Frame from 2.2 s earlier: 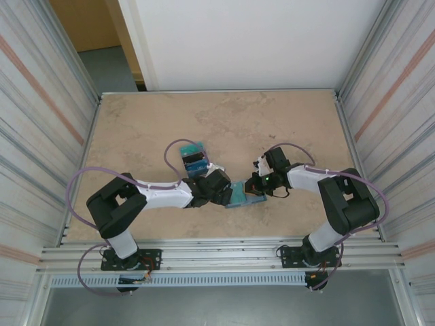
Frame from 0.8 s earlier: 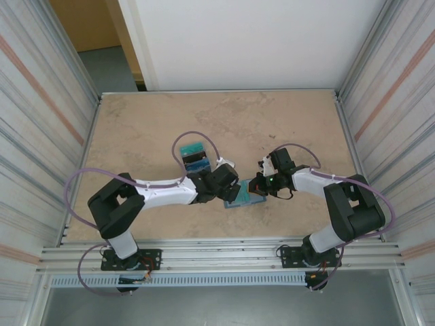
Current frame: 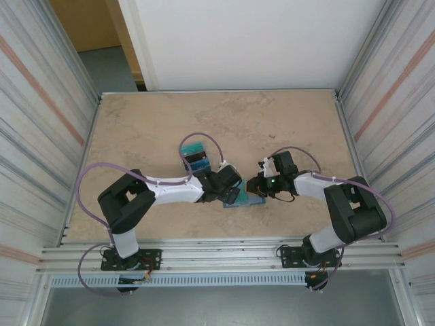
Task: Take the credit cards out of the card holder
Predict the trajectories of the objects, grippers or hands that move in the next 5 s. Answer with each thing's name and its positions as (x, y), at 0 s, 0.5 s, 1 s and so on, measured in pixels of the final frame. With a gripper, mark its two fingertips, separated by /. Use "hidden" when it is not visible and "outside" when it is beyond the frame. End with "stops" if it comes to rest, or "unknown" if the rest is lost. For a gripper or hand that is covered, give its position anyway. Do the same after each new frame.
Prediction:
teal credit card: (241, 192) (241, 192) (245, 190) (254, 184) (249, 181) (237, 181) (230, 184) (230, 184) (222, 175) (218, 163) (217, 156)
robot's left gripper: (212, 180)/(233, 191) (212, 180)/(233, 191) (212, 181)/(233, 191) (212, 181)/(233, 191) (213, 165)/(235, 176) (215, 160)/(230, 175) (224, 174)/(230, 185) (229, 184)/(229, 185) (222, 175)/(222, 175) (213, 161)/(213, 161) (216, 156)/(216, 156)
robot's right gripper: (245, 189)/(246, 190) (243, 188)/(244, 189) (250, 187)/(250, 187) (260, 181)/(260, 181) (255, 177)/(256, 177) (241, 177)/(241, 177) (233, 181)/(233, 181) (233, 182)/(233, 182) (237, 176)/(244, 171) (229, 169)/(234, 166) (220, 163)/(222, 160)

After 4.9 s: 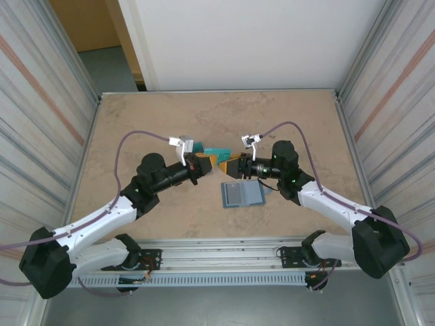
teal credit card: (217, 156) (218, 156) (223, 162) (222, 167) (221, 170) (212, 164) (195, 146) (194, 147) stops
robot's left gripper: (216, 156)/(216, 156) (215, 155)/(216, 156) (207, 144)/(216, 158) (222, 155)/(227, 168) (228, 165)/(228, 166) (214, 157)/(214, 158) (199, 139)/(199, 139) (197, 139)/(197, 140) (197, 141)/(197, 141) stops
robot's right gripper: (220, 163)/(223, 160) (222, 162)/(222, 162) (228, 168)/(228, 168) (230, 175)/(230, 175) (229, 178)/(229, 178) (230, 176)/(239, 166) (235, 165)/(250, 158) (240, 159)/(257, 156) stops

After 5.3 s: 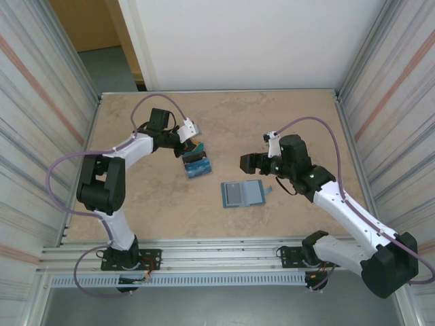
robot's left gripper: (198, 143)/(198, 144) (196, 142)/(198, 145) (182, 127)/(197, 146) (160, 144)/(183, 152) (155, 150)/(179, 154) (156, 152)/(180, 156) (157, 152)/(181, 156) (160, 149)/(183, 154) (170, 153)/(193, 161) (192, 168)/(214, 180) (203, 179)/(224, 190)
robot's right gripper: (242, 158)/(260, 156) (242, 159)/(259, 158) (238, 173)/(250, 171) (232, 192)/(242, 189) (227, 196)/(238, 192) (227, 198)/(237, 194) (230, 197)/(234, 195) (238, 189)/(243, 188) (255, 189)/(263, 188) (267, 187)/(274, 187) (251, 183)/(255, 183)

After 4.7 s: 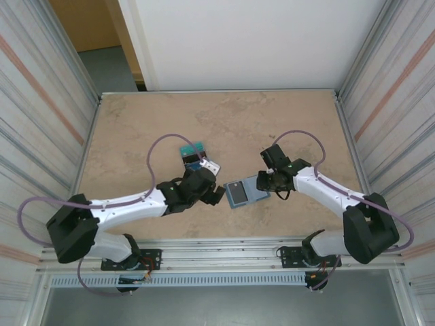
robot's left gripper: (198, 174)/(220, 186) (207, 180)/(228, 192) (211, 180)/(231, 192) (209, 181)/(229, 193) (208, 181)/(228, 193) (205, 180)/(225, 193) (205, 179)/(225, 192) (204, 179)/(224, 192) (210, 173)/(230, 186) stops
robot's right gripper: (261, 184)/(268, 184) (247, 185)/(251, 185) (245, 189)/(248, 189) (244, 191)/(247, 192) (243, 192)/(246, 193) (241, 191)/(243, 192) (242, 191)/(242, 191) (246, 188)/(246, 188) stops

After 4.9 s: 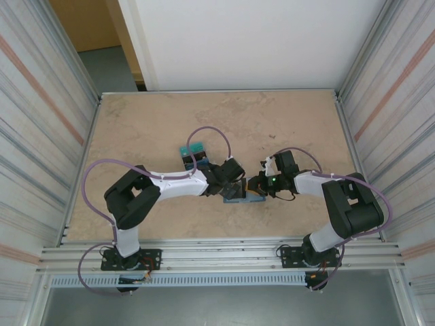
black credit card: (239, 188) (238, 187) (238, 187) (248, 184) (251, 177) (240, 175) (233, 177) (228, 175) (221, 169) (215, 163) (208, 157)
robot's left gripper: (213, 172)/(232, 186) (213, 173)/(232, 186) (213, 173)/(232, 186) (212, 174)/(231, 187) (209, 167)/(231, 180) (206, 158)/(226, 165) (217, 155)/(228, 167) (227, 167)/(230, 172) (229, 171)/(229, 171) (213, 160)/(213, 160) (204, 152)/(204, 152)
robot's right gripper: (246, 188)/(247, 189) (243, 185)/(245, 186) (243, 186)/(244, 186) (254, 182)/(254, 182) (258, 177)/(258, 177) (248, 174)/(248, 174) (239, 174)/(239, 174) (236, 175)/(236, 174) (235, 173)/(238, 171) (235, 166)/(242, 164) (224, 160)/(229, 159)

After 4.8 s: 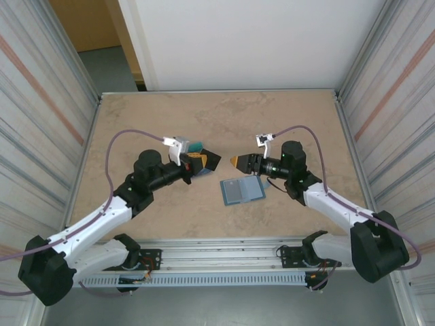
black credit card: (209, 160) (207, 154) (206, 150) (207, 153) (210, 162) (212, 169) (211, 170) (207, 167) (198, 158) (196, 154) (195, 155)
robot's left gripper: (206, 156)/(206, 156) (202, 151)/(202, 151) (199, 146)/(199, 147) (192, 140)/(201, 145) (207, 141)/(215, 152) (213, 154)/(216, 162) (216, 165)/(216, 165) (211, 160)/(211, 161) (202, 150)/(202, 151) stops
robot's right gripper: (232, 159)/(238, 158) (214, 156)/(217, 154) (207, 153)/(207, 153) (210, 157)/(210, 157) (214, 166)/(214, 166) (216, 172)/(216, 172) (217, 174)/(217, 174) (221, 169)/(227, 162) (228, 164)/(242, 157) (235, 159)/(253, 156) (236, 159)/(254, 156)

